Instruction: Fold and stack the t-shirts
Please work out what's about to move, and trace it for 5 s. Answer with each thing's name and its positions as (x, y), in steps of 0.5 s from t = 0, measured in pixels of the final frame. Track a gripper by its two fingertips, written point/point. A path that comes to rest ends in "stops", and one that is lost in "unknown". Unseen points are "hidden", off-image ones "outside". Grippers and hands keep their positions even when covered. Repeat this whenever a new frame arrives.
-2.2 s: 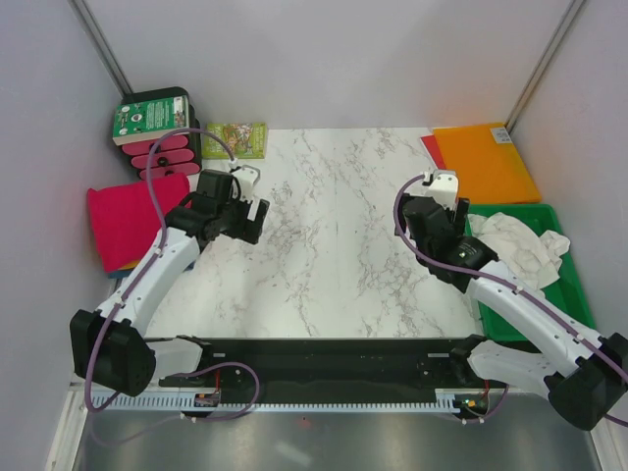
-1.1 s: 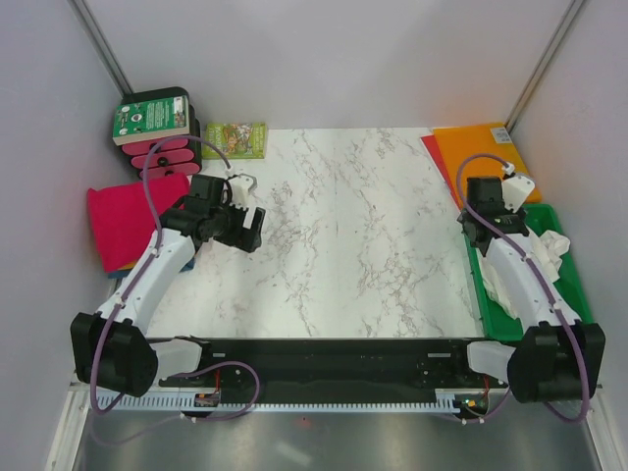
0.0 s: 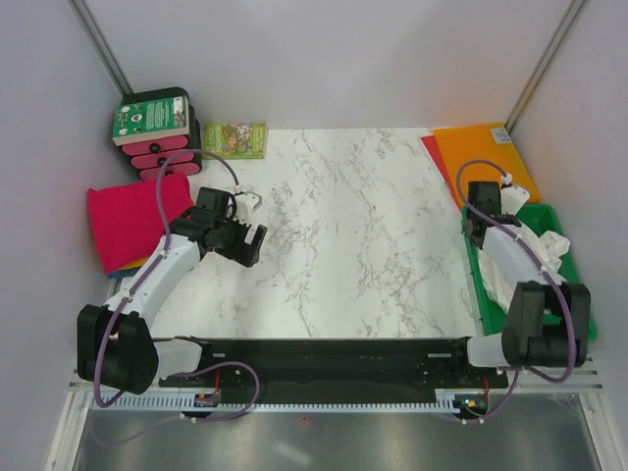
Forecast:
white t-shirt: (517, 257) (480, 224) (355, 252) (303, 275) (294, 281) (294, 281) (294, 281) (294, 281) (294, 281) (294, 281) (302, 275)
robot's left gripper: (231, 245)/(257, 258) (228, 239)/(255, 253) (229, 238)/(256, 254) (227, 240)/(255, 256) (228, 246)/(256, 260) (226, 253)/(253, 267) (226, 253)/(253, 267) (225, 253)/(252, 267) (225, 252)/(252, 266) (224, 252)/(252, 266) (214, 248)/(243, 259)
robot's right gripper: (481, 236)/(481, 236) (460, 154)/(460, 154) (321, 183)/(321, 183) (324, 189)/(356, 184) (407, 257)/(407, 257) (410, 249)/(430, 260) (365, 262)/(387, 264) (339, 227)/(359, 229) (338, 217)/(355, 219) (345, 218)/(359, 219) (358, 222)/(358, 222)

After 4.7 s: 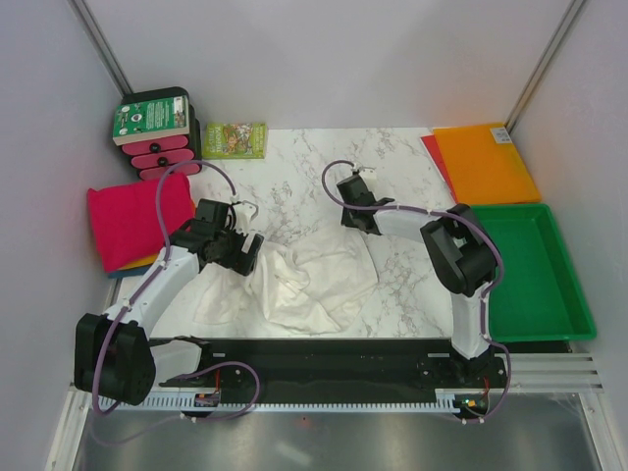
white t-shirt: (294, 281) (310, 269) (313, 268) (315, 267) (318, 266) (315, 235) (312, 196) (316, 204) (323, 215) (317, 216) (318, 230)
robot's left gripper: (224, 252)/(251, 265) (203, 237)/(235, 245) (235, 242)/(259, 252) (248, 259)/(254, 262) (249, 271)/(249, 271) (222, 180)/(222, 180) (222, 209)/(222, 209) (198, 158)/(198, 158) (206, 169)/(206, 169) (188, 152)/(188, 152) (183, 180)/(183, 180)
robot's right gripper: (351, 219)/(351, 219) (370, 208)/(370, 208) (381, 208)/(381, 208) (381, 212)/(381, 212) (381, 213)/(381, 213) (423, 149)/(423, 149) (428, 186)/(428, 186) (458, 139)/(458, 139) (456, 154)/(456, 154) (478, 144)/(478, 144) (502, 133)/(502, 133)

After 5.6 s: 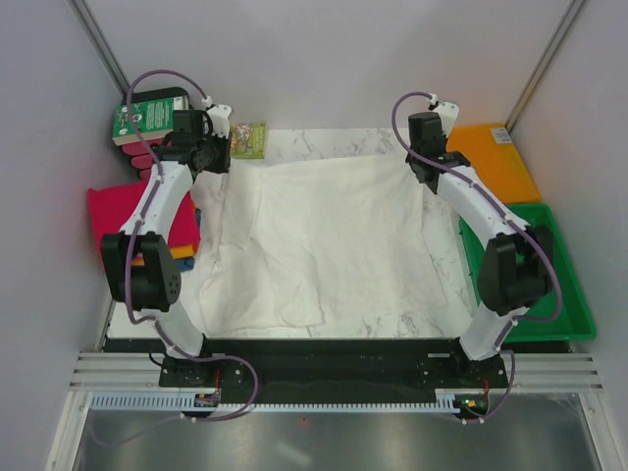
white t-shirt: (320, 245) (316, 219) (316, 219) (316, 219) (316, 219) (316, 219) (316, 219) (317, 215) (321, 206) (323, 198) (324, 196)
robot's left gripper: (230, 162)/(230, 162) (212, 136)/(242, 143) (196, 203)/(227, 214) (203, 220)/(233, 231) (221, 247)/(244, 260) (221, 277)/(239, 290) (233, 280)/(233, 280) (237, 250)/(237, 250) (248, 217)/(248, 217) (254, 172)/(258, 174) (233, 192)/(255, 201)
robot's right gripper: (424, 153)/(424, 153) (404, 142)/(429, 149) (395, 230)/(415, 236) (417, 251)/(433, 261) (402, 254)/(420, 262) (396, 249)/(414, 255) (394, 248)/(413, 254) (393, 248)/(411, 254) (391, 251)/(409, 256) (382, 255)/(400, 259) (369, 252)/(387, 255)

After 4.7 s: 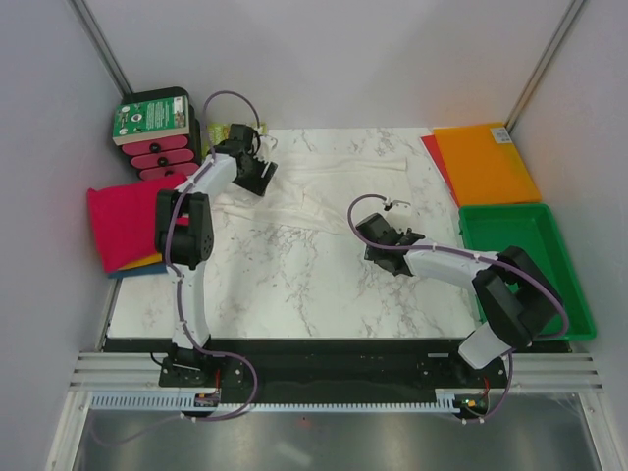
robot's left gripper: (244, 184)/(263, 193) (237, 190)/(258, 199) (259, 215)/(271, 221) (254, 201)/(268, 207) (251, 201)/(268, 207) (252, 201)/(267, 206) (254, 206)/(263, 209) (257, 207)/(258, 207) (257, 207)/(257, 207) (255, 205)/(255, 205) (249, 210)/(249, 210)
robot's right gripper: (375, 251)/(393, 255) (368, 253)/(385, 256) (368, 255)/(386, 257) (367, 256)/(385, 258) (367, 257)/(385, 259) (365, 258)/(383, 260) (365, 260)/(382, 262) (362, 261)/(380, 263) (362, 262)/(379, 264) (361, 261)/(379, 263) (400, 257)/(421, 266)

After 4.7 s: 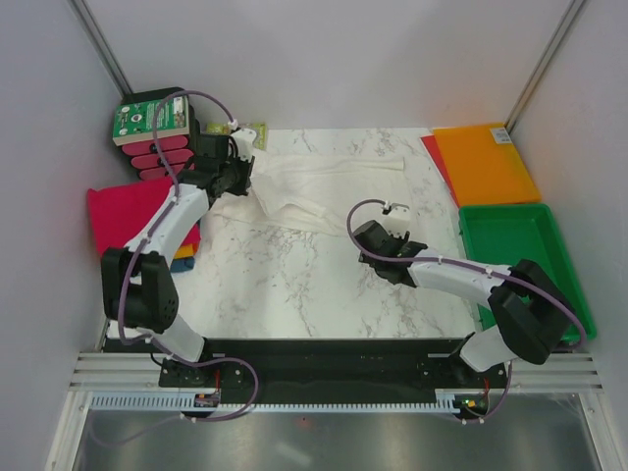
white t-shirt: (324, 195) (328, 196) (332, 197) (334, 199) (334, 199) (334, 199) (334, 199) (334, 199) (314, 202) (322, 212) (311, 249)
robot's left gripper: (250, 184)/(250, 184) (249, 220)/(249, 220) (249, 220)/(249, 220) (248, 217)/(248, 217) (247, 211)/(247, 211) (247, 211)/(247, 211) (247, 211)/(247, 211) (247, 211)/(247, 211) (218, 171)/(218, 171) (140, 159)/(140, 159) (37, 197)/(37, 197)
robot's right gripper: (370, 251)/(389, 255) (411, 256)/(431, 266) (416, 259)/(418, 260) (420, 259)/(420, 259) (411, 249)/(426, 255) (408, 271)/(421, 278) (410, 270)/(421, 277) (413, 272)/(413, 272) (449, 176)/(449, 176) (510, 133)/(510, 133) (577, 146)/(577, 146)

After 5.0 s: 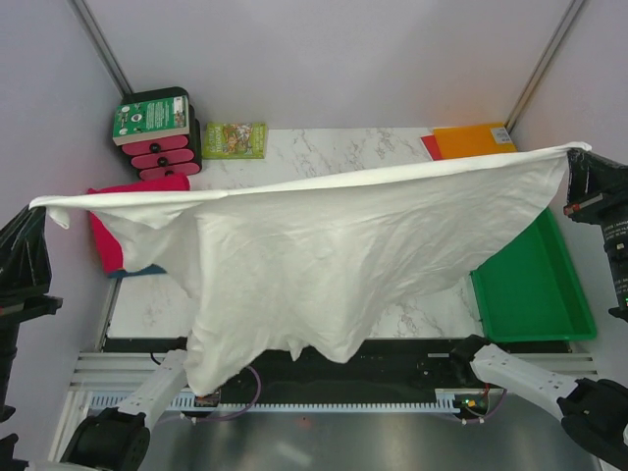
white t-shirt: (310, 249) (333, 255) (332, 178) (303, 217) (316, 268) (325, 267) (329, 252) (328, 239) (330, 228) (330, 230) (328, 241)
robot's left gripper: (37, 197)/(37, 197) (158, 140)/(158, 140) (119, 112)/(119, 112) (10, 184)/(10, 184) (123, 148)/(123, 148) (215, 155)/(215, 155) (230, 148)/(230, 148) (239, 113)/(239, 113) (258, 116)/(258, 116) (252, 128)/(252, 128) (241, 149)/(241, 149)
robot's right gripper: (577, 146)/(577, 146) (509, 148)/(509, 148) (530, 128)/(530, 128) (561, 133)/(561, 133) (502, 161)/(502, 161) (445, 171)/(445, 171) (434, 179)/(434, 179) (427, 159)/(427, 159) (434, 153)/(434, 153) (436, 160)/(436, 160) (439, 186)/(439, 186)

